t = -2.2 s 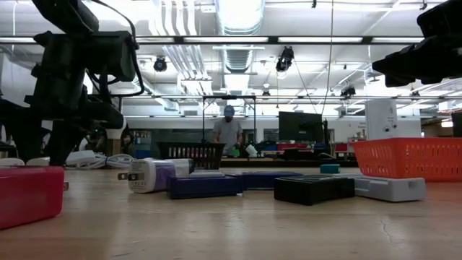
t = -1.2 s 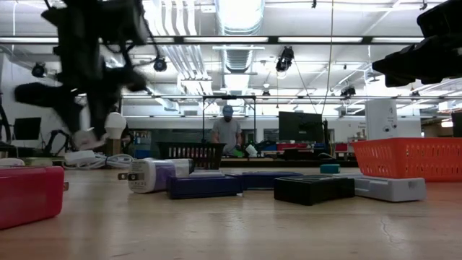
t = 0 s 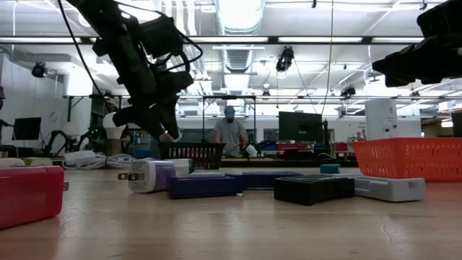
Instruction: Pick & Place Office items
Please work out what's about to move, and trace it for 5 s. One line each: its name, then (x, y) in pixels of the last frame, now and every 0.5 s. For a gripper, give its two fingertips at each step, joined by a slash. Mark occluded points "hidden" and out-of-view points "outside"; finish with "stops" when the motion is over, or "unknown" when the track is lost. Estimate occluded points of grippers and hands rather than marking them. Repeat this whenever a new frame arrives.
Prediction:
white and pale pink charger: (170, 136) (170, 137) (173, 135) (174, 138) (173, 142) (172, 146) hidden hidden hidden hidden hidden
robot's left gripper: (167, 142)/(176, 138) (164, 145)/(173, 140) (170, 137)/(179, 131) (167, 149)/(176, 146) (167, 150)/(176, 148) (166, 151)/(175, 148) (163, 151)/(177, 147) (174, 141)/(188, 135) (191, 125)/(203, 119) (151, 112)/(166, 111) (95, 105)/(120, 107)

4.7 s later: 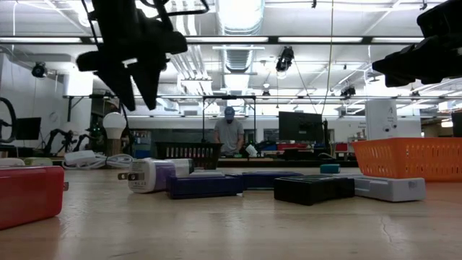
white and pale green charger: (38, 165) (38, 165) (38, 165) (38, 165) (38, 165) (38, 165) (38, 165) (38, 165) (39, 164) (81, 133) (140, 114)
robot's left gripper: (134, 110)/(152, 108) (68, 104)/(97, 107) (15, 126)/(55, 127) (11, 160)/(51, 159) (17, 162)/(54, 162) (19, 164)/(57, 164) (21, 164)/(56, 164) (22, 175)/(52, 174) (25, 175)/(50, 173) (72, 140)/(91, 138) (146, 120)/(159, 115)

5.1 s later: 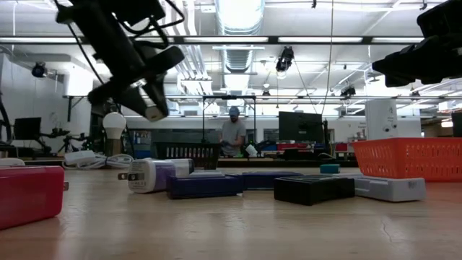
white and pale green charger: (152, 111) (179, 132) (188, 146) hidden hidden hidden hidden hidden hidden hidden hidden
robot's left gripper: (157, 119)/(169, 114) (186, 137)/(196, 131) (189, 153)/(199, 148) (186, 155)/(201, 147) (194, 142)/(209, 132) (206, 125)/(221, 115) (185, 84)/(194, 69) (143, 83)/(138, 71) (23, 78)/outside outside outside

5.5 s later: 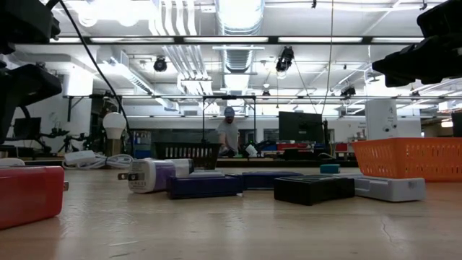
white and coral charger: (7, 170) (7, 170) (7, 170) (7, 170) (7, 170) (9, 167) (12, 162) (14, 157) (68, 95) (150, 82) (174, 109)
robot's left gripper: outside outside outside (19, 151)/outside (28, 163)/outside (26, 173)/outside (16, 174)/outside (20, 169)/outside (84, 91)/(69, 79) (152, 85)/(157, 77) (176, 115)/(182, 109)

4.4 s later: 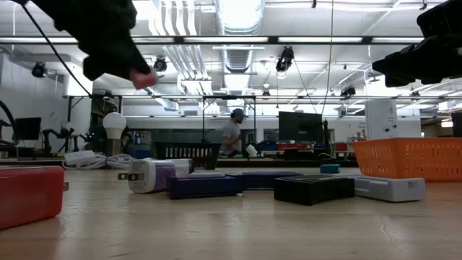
white and coral charger: (144, 77) (175, 103) (174, 134) (173, 146) stops
robot's left gripper: (146, 81)/(149, 72) (175, 105)/(181, 99) (176, 142)/(183, 137) (175, 151)/(183, 147) (171, 153)/(181, 148) (175, 150)/(184, 145) (172, 152)/(182, 146) (177, 141)/(186, 134) (173, 108)/(179, 97) (164, 81)/(164, 66) (127, 93)/(114, 79)

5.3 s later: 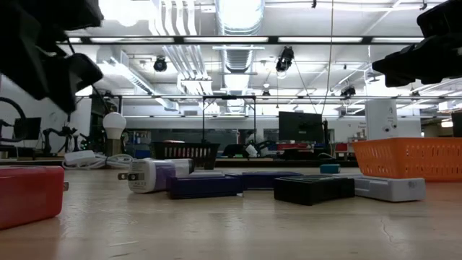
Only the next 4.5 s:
robot's left gripper: (72, 111)/(42, 98) (40, 89)/outside (24, 92)/outside outside outside outside outside outside outside outside

